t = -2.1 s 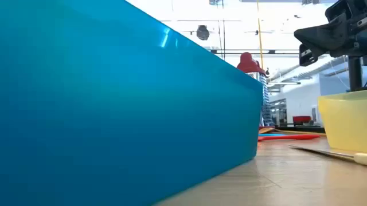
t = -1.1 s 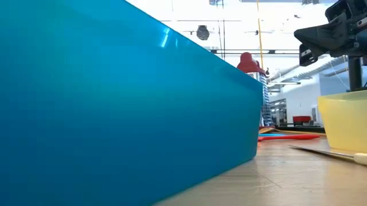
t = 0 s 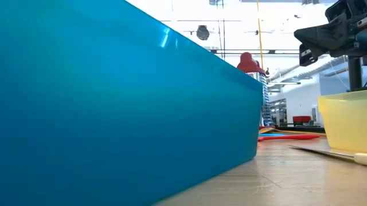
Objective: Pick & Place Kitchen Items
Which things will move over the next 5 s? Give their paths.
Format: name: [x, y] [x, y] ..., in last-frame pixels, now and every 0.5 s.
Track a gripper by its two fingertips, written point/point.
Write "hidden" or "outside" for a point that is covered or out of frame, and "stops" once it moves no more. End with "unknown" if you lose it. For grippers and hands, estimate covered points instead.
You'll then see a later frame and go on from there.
right gripper: [295, 34]/[301, 65] [295, 34]/[301, 65] [295, 34]/[301, 65] [295, 34]/[301, 65] [295, 34]/[301, 65] [295, 34]/[301, 65] [295, 34]/[301, 65] [295, 34]/[301, 65] [295, 33]/[301, 65] [293, 19]/[304, 53] [290, 6]/[306, 41]

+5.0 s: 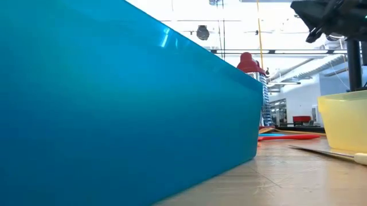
right gripper: [291, 5]/[307, 41] [273, 22]/[284, 45] [254, 38]/[260, 50] [240, 53]/[241, 54] [241, 59]/[242, 61] [242, 66]/[243, 67] [242, 70]/[244, 71] [240, 61]/[242, 63] [221, 52]/[222, 54] [197, 67]/[198, 68] [187, 98]/[189, 99]

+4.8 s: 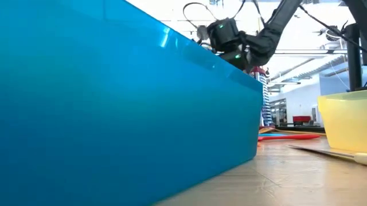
right gripper: [185, 83]/[186, 84] [189, 114]/[191, 115] stops

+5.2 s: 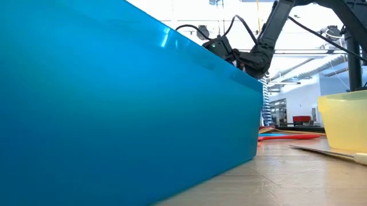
green plastic utensil: hidden hidden hidden hidden hidden hidden hidden hidden hidden [160, 31] [180, 29]
right gripper: [188, 114]/[190, 116] [188, 114]/[190, 116] [186, 113]/[188, 114] [182, 111]/[184, 112] [182, 110]/[183, 111] [182, 110]/[183, 111] [182, 110]/[183, 111] [180, 105]/[182, 106] [177, 93]/[178, 94] [183, 81]/[185, 82] [185, 83]/[186, 84]
left gripper: outside outside outside outside outside outside outside outside outside [136, 44]/[139, 47] [142, 39]/[145, 43]

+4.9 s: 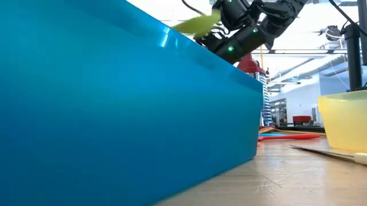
blue plastic bin: [115, 103] [119, 101] [121, 77] [122, 76] [122, 90] [123, 103] stops
right gripper: [186, 85]/[188, 86] [179, 74]/[181, 76] [179, 74]/[181, 75] [180, 71]/[182, 72] [181, 66]/[183, 68] [182, 62]/[184, 63] [186, 62]/[188, 63] [188, 62]/[191, 64] [190, 63]/[193, 64] [192, 64]/[195, 66] [194, 66]/[196, 68]
left gripper: [143, 38]/[146, 41] [138, 46]/[141, 49] [134, 50]/[137, 53] [135, 56]/[139, 58] [140, 63]/[146, 65] [145, 70]/[152, 72] [139, 72]/[149, 73] [138, 72]/[148, 73] [138, 72]/[148, 73] [141, 74]/[151, 76] [149, 80]/[159, 82]

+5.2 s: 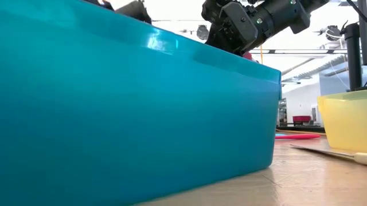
right gripper: [195, 67]/[197, 69] [197, 68]/[199, 70] [197, 69]/[200, 70] [197, 69]/[200, 70] [202, 72]/[204, 74] [211, 85]/[213, 86] [204, 91]/[206, 92] [192, 91]/[195, 93] [189, 90]/[191, 92] [189, 87]/[192, 88] [192, 83]/[194, 84]
left gripper: [152, 83]/[162, 85] [140, 81]/[151, 82] [140, 83]/[151, 85] [144, 83]/[154, 85] [138, 83]/[149, 85] [123, 88]/[136, 90] [111, 104]/[125, 105] [103, 117]/[117, 118] [103, 119]/[118, 120] [109, 108]/[124, 110] [115, 92]/[132, 93]

